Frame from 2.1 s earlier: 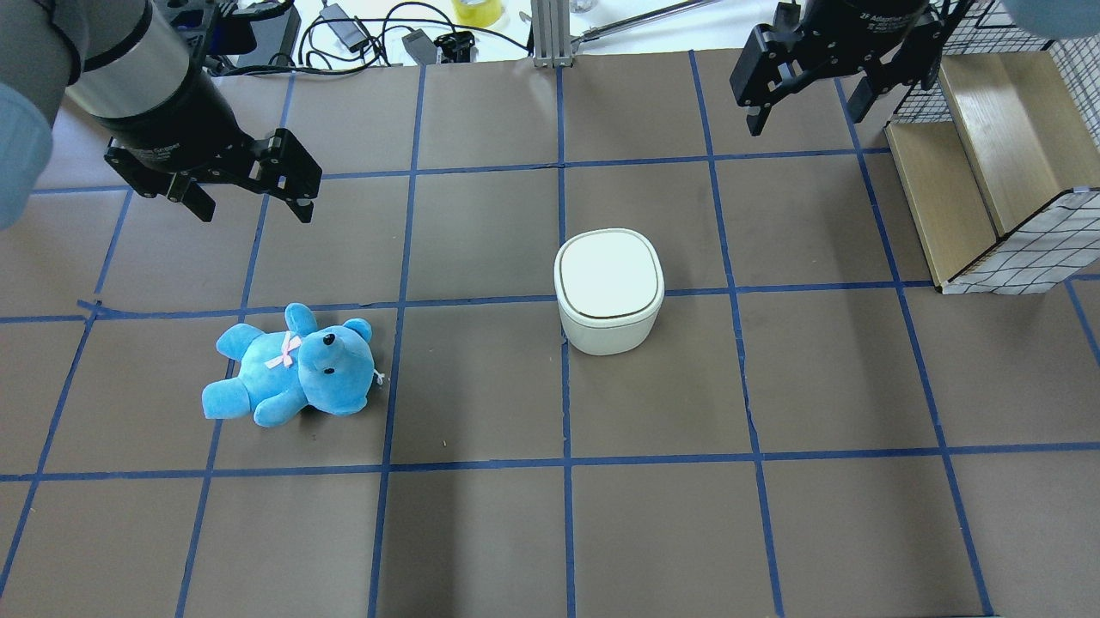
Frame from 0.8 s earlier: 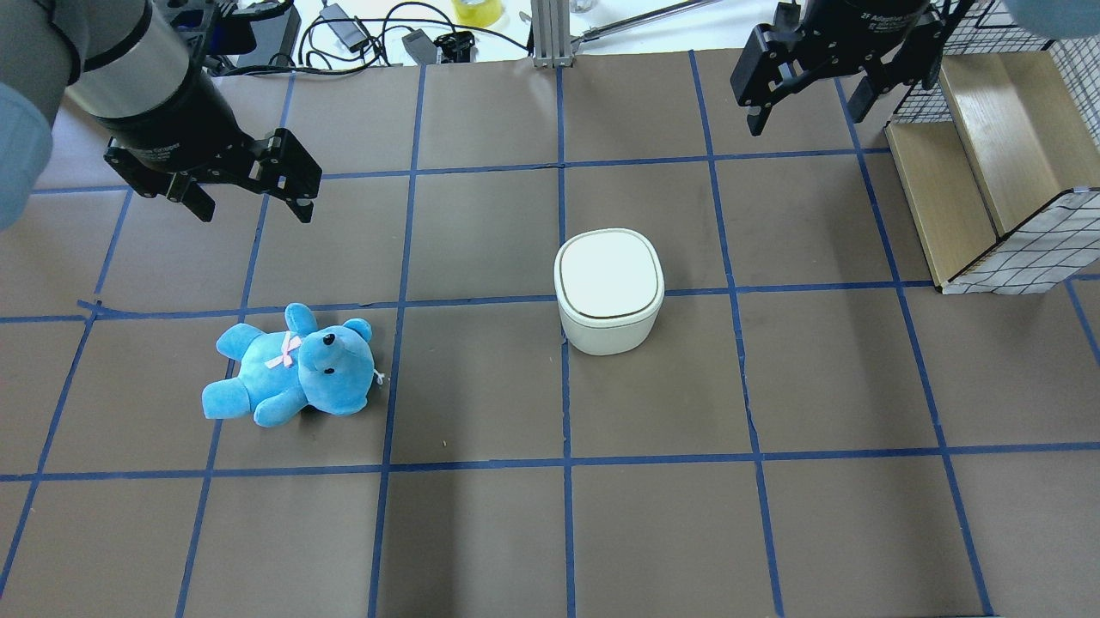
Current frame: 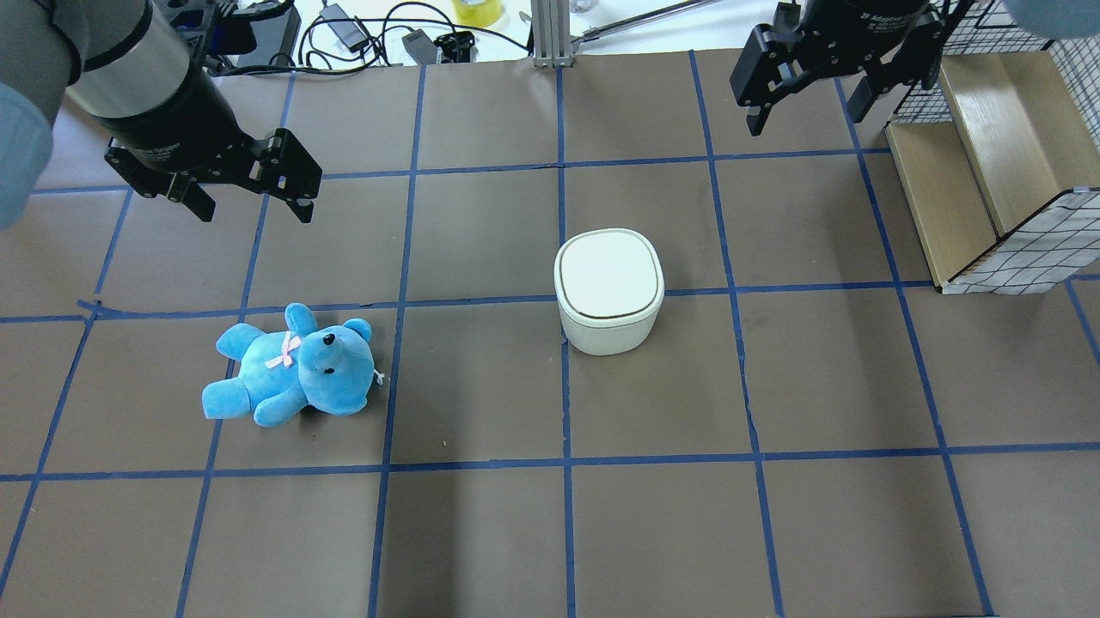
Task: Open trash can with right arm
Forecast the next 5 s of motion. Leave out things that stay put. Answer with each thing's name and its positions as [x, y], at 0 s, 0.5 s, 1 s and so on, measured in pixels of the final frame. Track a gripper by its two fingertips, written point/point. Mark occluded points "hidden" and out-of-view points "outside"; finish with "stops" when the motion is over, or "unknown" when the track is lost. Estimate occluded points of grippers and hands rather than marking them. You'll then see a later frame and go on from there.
robot's right gripper: [756, 128]/[849, 116] [702, 124]/[791, 122] [612, 219]/[625, 219] [612, 273]/[613, 273] [640, 264]/[640, 264] [651, 258]/[651, 258] [638, 235]/[638, 235] [624, 231]/[624, 231] [623, 251]/[624, 251] stops

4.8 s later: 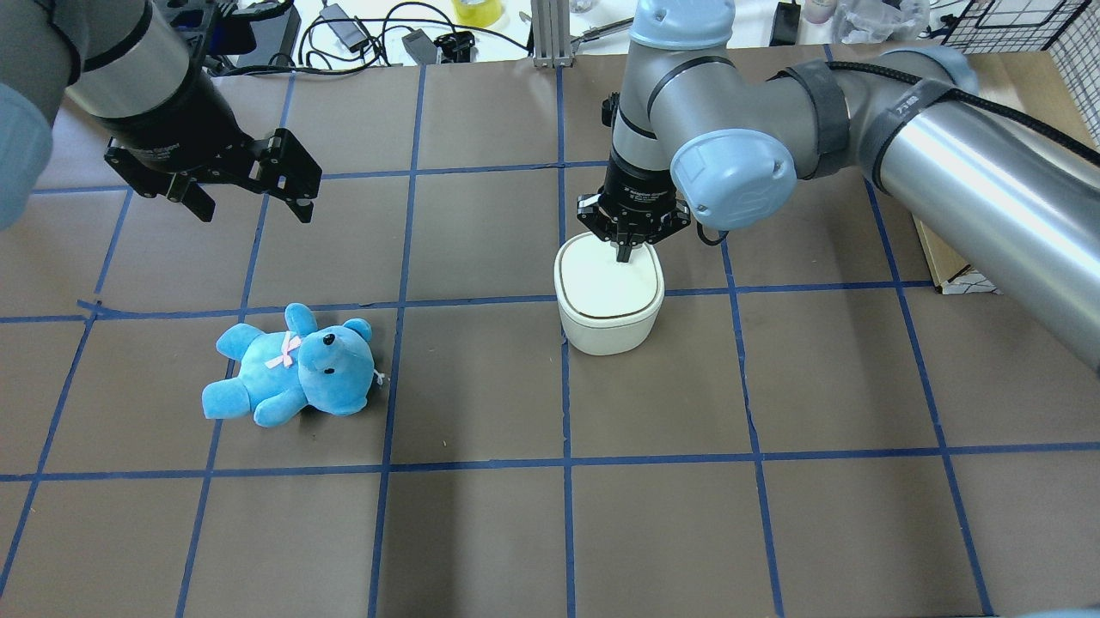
robot's right gripper: [624, 257]/[625, 257] [623, 261]/[624, 262] [623, 264]/[623, 264] [625, 269]/[626, 269] [627, 282]/[627, 282] [627, 286]/[627, 286] [618, 266]/[618, 266] [613, 221]/[614, 221] [638, 152]/[646, 152] [717, 87]/[779, 73] [765, 79]/[842, 56]

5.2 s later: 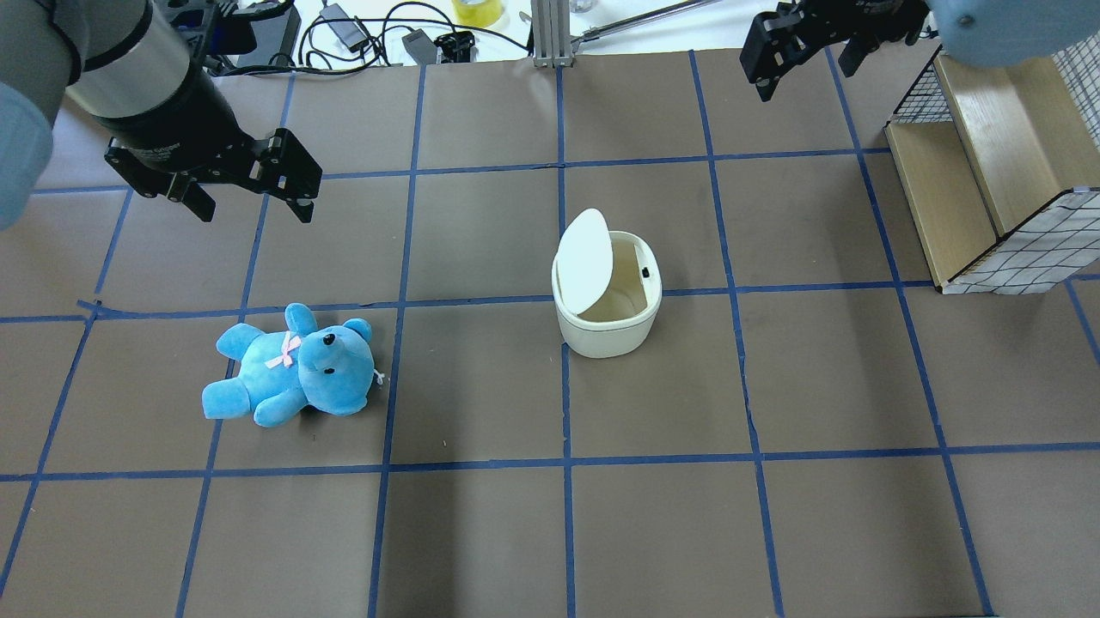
robot's right gripper: [766, 99]/[842, 78] [754, 116]/[830, 109] [750, 112]/[827, 109] [751, 111]/[829, 108] [762, 103]/[844, 99] [777, 117]/[860, 111] [779, 120]/[862, 115] [778, 120]/[861, 115] [779, 120]/[862, 115] [779, 120]/[862, 115] [769, 119]/[851, 116]

